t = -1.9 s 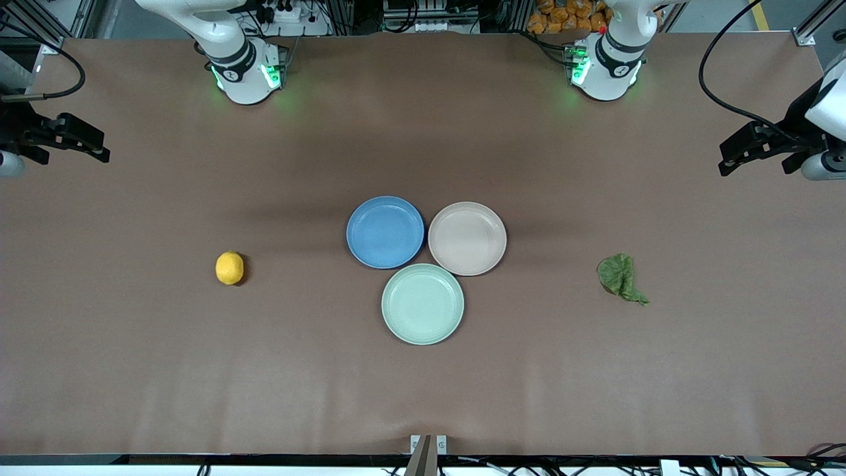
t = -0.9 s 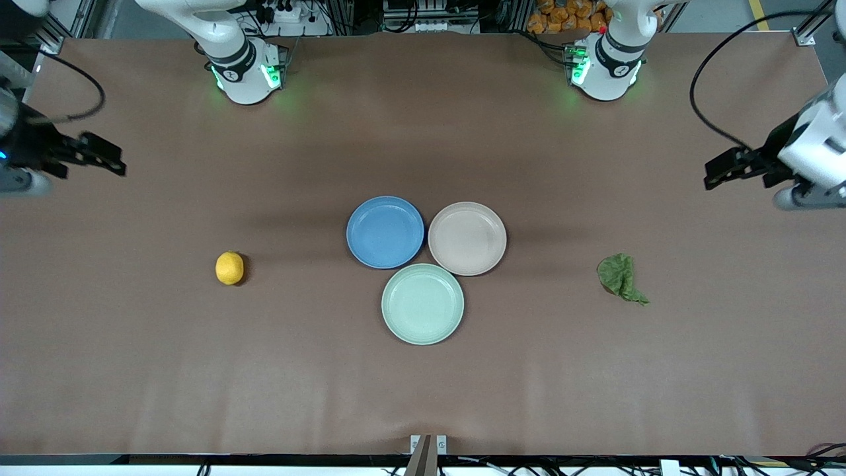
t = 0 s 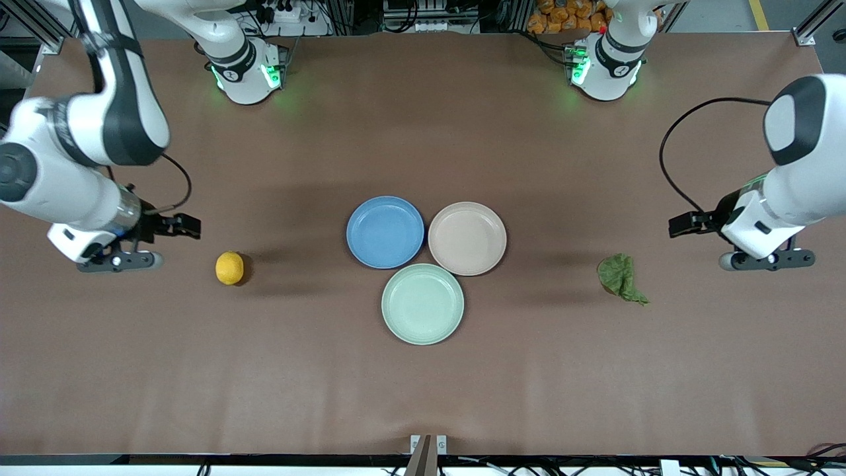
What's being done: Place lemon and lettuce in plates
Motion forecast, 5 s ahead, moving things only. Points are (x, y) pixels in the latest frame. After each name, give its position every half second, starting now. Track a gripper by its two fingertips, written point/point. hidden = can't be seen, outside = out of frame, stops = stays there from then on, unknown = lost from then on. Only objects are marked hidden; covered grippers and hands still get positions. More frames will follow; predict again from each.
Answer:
yellow lemon: (230, 268) (230, 268) (230, 268) (231, 268) (239, 267) (267, 262) (308, 251) (343, 240) (359, 237) (376, 234) (378, 234)
green lettuce leaf: (620, 278) (620, 278) (620, 278) (620, 278) (620, 278) (618, 279) (616, 282) (604, 277) (582, 264) (561, 250) (528, 242)
robot's left gripper: (673, 233)/(717, 231) (658, 246)/(700, 245) (633, 255)/(671, 254) (618, 266)/(653, 265) (612, 271)/(645, 270) (610, 274)/(627, 273) (609, 276)/(610, 276) (617, 282)/(618, 282) (587, 264)/(588, 263) (558, 253)/(559, 253) (524, 241)/(525, 241)
robot's right gripper: (153, 238)/(196, 234) (188, 258)/(225, 255) (208, 266)/(243, 263) (220, 270)/(251, 268) (228, 271)/(249, 269) (247, 266)/(269, 263) (301, 251)/(323, 250) (350, 234)/(372, 236) (368, 235)/(389, 236) (363, 239)/(396, 241) (337, 245)/(374, 249)

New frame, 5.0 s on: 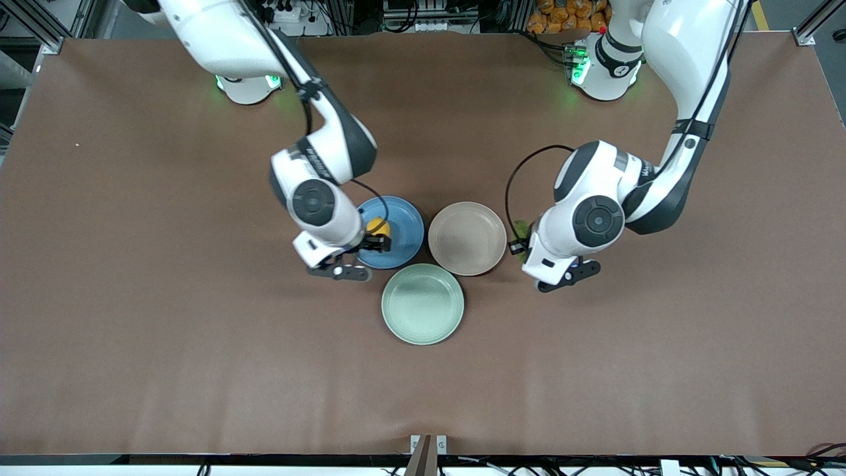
green lettuce leaf: (530, 242) (506, 237) (492, 238) stops
robot's left gripper: (526, 242)/(527, 242) (502, 238)/(503, 237) (486, 238)/(487, 237) (479, 240)/(481, 239) (476, 257)/(500, 244) (506, 262)/(545, 247) (597, 261)/(643, 249) (654, 234)/(705, 220) (667, 223)/(719, 211) (688, 202)/(744, 196) (694, 180)/(749, 177)
robot's right gripper: (342, 244)/(379, 248) (276, 257)/(316, 258) (185, 258)/(230, 256) (138, 219)/(185, 219) (118, 189)/(167, 187) (81, 167)/(132, 167) (52, 158)/(105, 159) (49, 159)/(102, 161) (54, 153)/(106, 155) (56, 154)/(109, 155) (60, 158)/(113, 159)

